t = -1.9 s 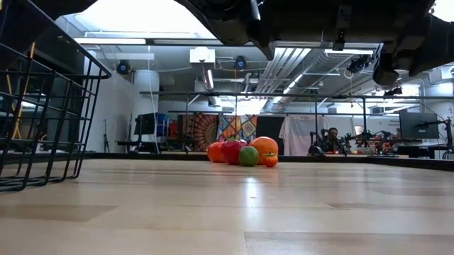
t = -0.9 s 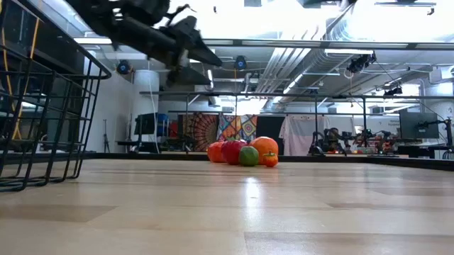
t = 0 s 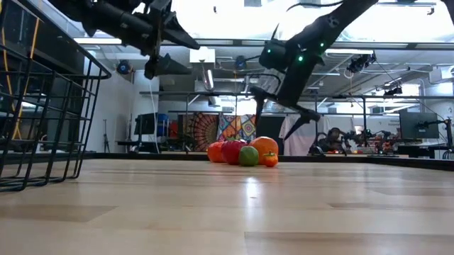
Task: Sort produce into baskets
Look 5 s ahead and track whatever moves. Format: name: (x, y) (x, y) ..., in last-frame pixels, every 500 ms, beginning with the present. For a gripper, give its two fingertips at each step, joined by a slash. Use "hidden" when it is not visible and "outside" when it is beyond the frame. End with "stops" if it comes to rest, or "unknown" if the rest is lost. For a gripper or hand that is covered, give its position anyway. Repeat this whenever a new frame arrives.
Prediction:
large orange: (264, 151) (265, 151) (272, 142) (346, 74) hidden hidden hidden hidden hidden hidden hidden
robot's left gripper: (192, 72)/(199, 49) (187, 79)/(194, 57) (187, 80)/(194, 58) (181, 88)/(190, 68) (180, 89)/(191, 69) (180, 89)/(191, 68) (180, 89)/(191, 68) (180, 88)/(193, 64) (190, 7)/outside (182, 10)/outside (181, 15)/outside
robot's right gripper: (255, 129)/(283, 142) (251, 145)/(279, 158) (256, 151)/(280, 160) (309, 81)/(328, 92) outside outside outside (338, 49)/(369, 72) (230, 108)/(257, 122) (217, 135)/(245, 136) (222, 164)/(249, 159)

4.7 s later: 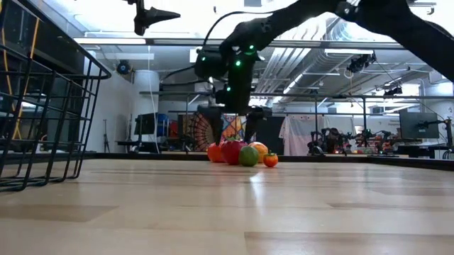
dark red apple: (234, 152) (234, 152) (195, 102) (161, 56) (179, 27) (297, 41) hidden hidden hidden hidden hidden
robot's left gripper: (181, 15)/outside (181, 15)/outside outside outside outside outside outside outside outside (181, 1)/outside (185, 49)/(193, 18)
robot's right gripper: (218, 147)/(245, 145) (221, 160)/(246, 155) (213, 130)/(230, 127) (102, 36)/(121, 56) (170, 26)/(176, 43) outside/(425, 43) outside outside outside outside (281, 56)/(310, 85)

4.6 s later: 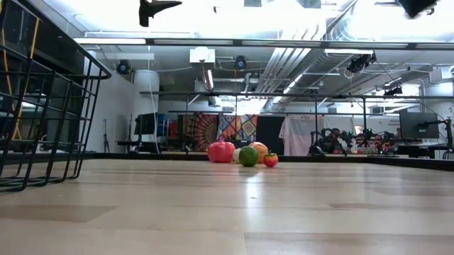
yellow-orange fruit: (257, 153) (257, 153) (257, 153) (257, 153) (258, 153) (259, 153) (255, 120) (300, 47) (448, 6) hidden hidden
robot's left gripper: (183, 2)/outside (182, 53)/(190, 23) (175, 64)/(186, 40) (173, 66)/(185, 43) (163, 78)/(173, 60) (161, 79)/(171, 62) (160, 80)/(169, 63) (182, 65)/(187, 38) (189, 56)/(196, 21) (192, 30)/outside (192, 30)/outside
robot's right gripper: outside (272, 71)/(299, 96) (250, 116)/(275, 125) (243, 130)/(267, 132) (245, 150)/(270, 151) (247, 157)/(272, 159) (245, 122)/(261, 123) (290, 56)/(308, 58) outside outside outside

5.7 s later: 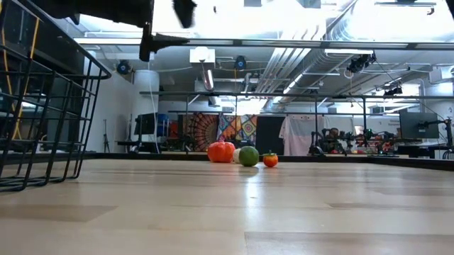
robot's left gripper: (191, 39)/(197, 5) (171, 79)/(184, 53) (157, 91)/(174, 70) (158, 91)/(174, 70) (177, 83)/(193, 62) (214, 116)/(232, 107) (216, 131)/(234, 127) (218, 119)/(235, 117) (211, 135)/(231, 135) (218, 139)/(237, 135) (214, 147)/(232, 147)
robot's right gripper: outside outside outside outside outside outside (256, 1)/(279, 24) outside/(271, 19) outside/(271, 20) outside/(270, 19) outside/(269, 20)

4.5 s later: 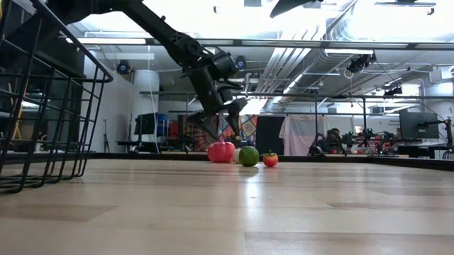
red bell pepper: (221, 152) (222, 147) (200, 94) (178, 42) (165, 10) hidden (11, 32) (13, 75) (16, 118) (17, 145) (17, 145)
white garlic bulb: (240, 156) (240, 156) (240, 156) (240, 156) (240, 156) (240, 156) (240, 156) (240, 156) (240, 156) (237, 156) (231, 155)
robot's left gripper: (218, 139)/(237, 135) (214, 147)/(232, 147) (212, 145)/(225, 146) (208, 77)/(218, 70) outside outside outside outside (91, 40)/outside (105, 47)/(119, 16) (105, 47)/(117, 16)
robot's right gripper: outside/(270, 19) outside/(269, 20) outside/(268, 19) outside/(284, 5) outside outside/(300, 1) outside/(300, 1) (254, 27)/(276, 47) (236, 108)/(259, 113) (220, 146)/(245, 149) (222, 152)/(246, 151)

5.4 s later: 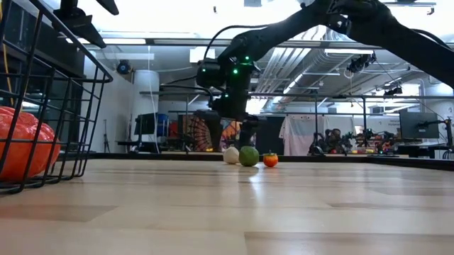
white garlic bulb: (231, 155) (234, 156) (235, 146) (235, 134) (234, 112) (230, 50) hidden hidden hidden hidden hidden
robot's left gripper: (106, 47)/(118, 16) (106, 47)/(118, 17) (106, 47)/(118, 17) (106, 47)/(119, 17) (106, 47)/(119, 17) (110, 48)/(128, 22) (116, 52)/(133, 31) (120, 50)/(141, 29) (122, 51)/(144, 30) (130, 63)/(148, 47) (144, 77)/(159, 63)
robot's right gripper: (216, 152)/(240, 152) (221, 154)/(244, 153) (227, 155)/(244, 154) (228, 168)/(244, 166) (228, 114)/(233, 114) (233, 49)/(238, 54) outside outside (157, 24)/(159, 49) (237, 115)/(254, 123) (234, 144)/(256, 147)

